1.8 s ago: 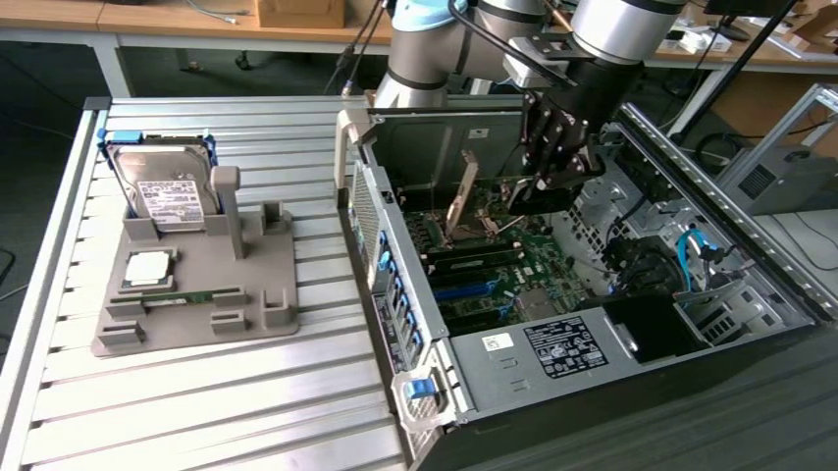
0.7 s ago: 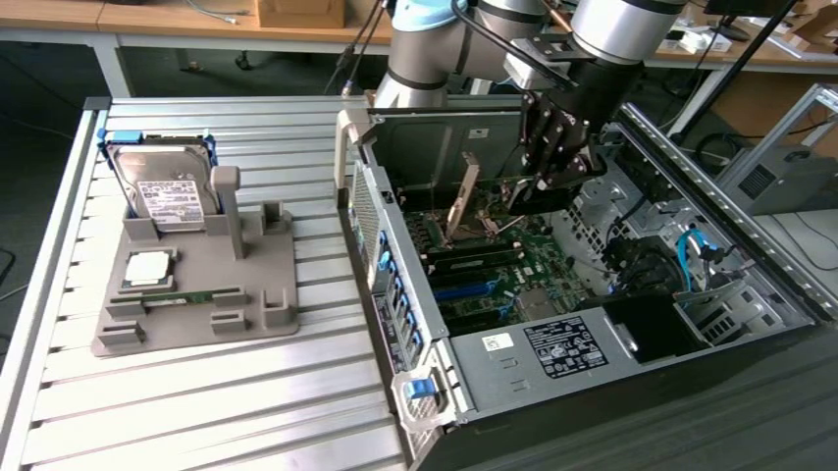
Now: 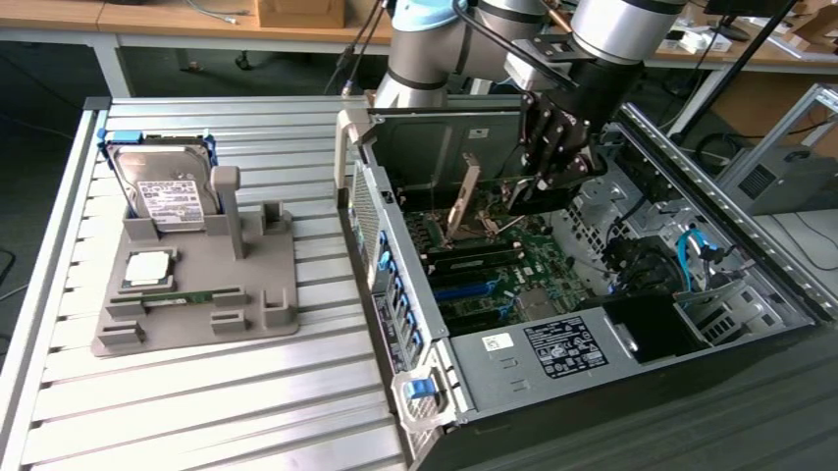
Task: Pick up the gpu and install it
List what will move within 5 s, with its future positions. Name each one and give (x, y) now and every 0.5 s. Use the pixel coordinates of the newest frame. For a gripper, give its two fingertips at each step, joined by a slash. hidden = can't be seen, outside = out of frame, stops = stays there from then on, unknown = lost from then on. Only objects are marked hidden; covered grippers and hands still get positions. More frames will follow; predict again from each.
gripper: (524, 185)/(531, 196) (524, 185)/(531, 196) (524, 185)/(532, 196) (524, 186)/(532, 196) (525, 187)/(533, 198) (527, 190)/(535, 201) (528, 194)/(535, 205) (528, 197)/(535, 208) stops

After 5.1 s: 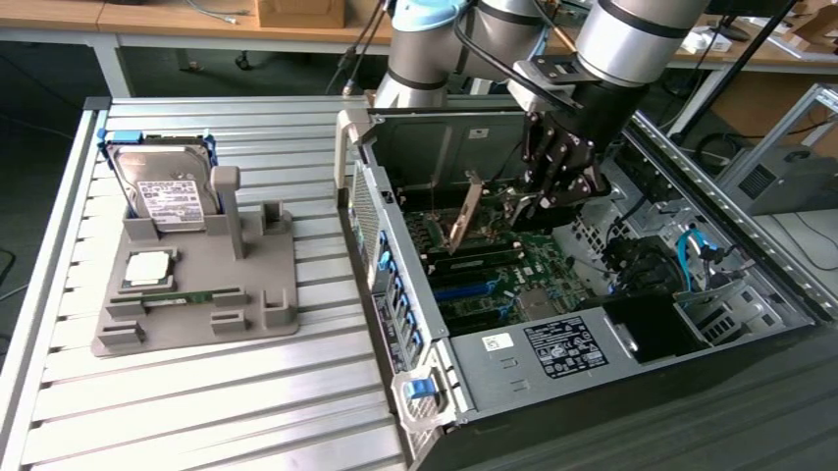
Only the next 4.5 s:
gripper: (527, 202)/(534, 213) (526, 204)/(533, 215) (525, 206)/(532, 217) (523, 207)/(530, 218) (522, 208)/(529, 219) (521, 209)/(527, 220) (520, 210)/(526, 221) stops

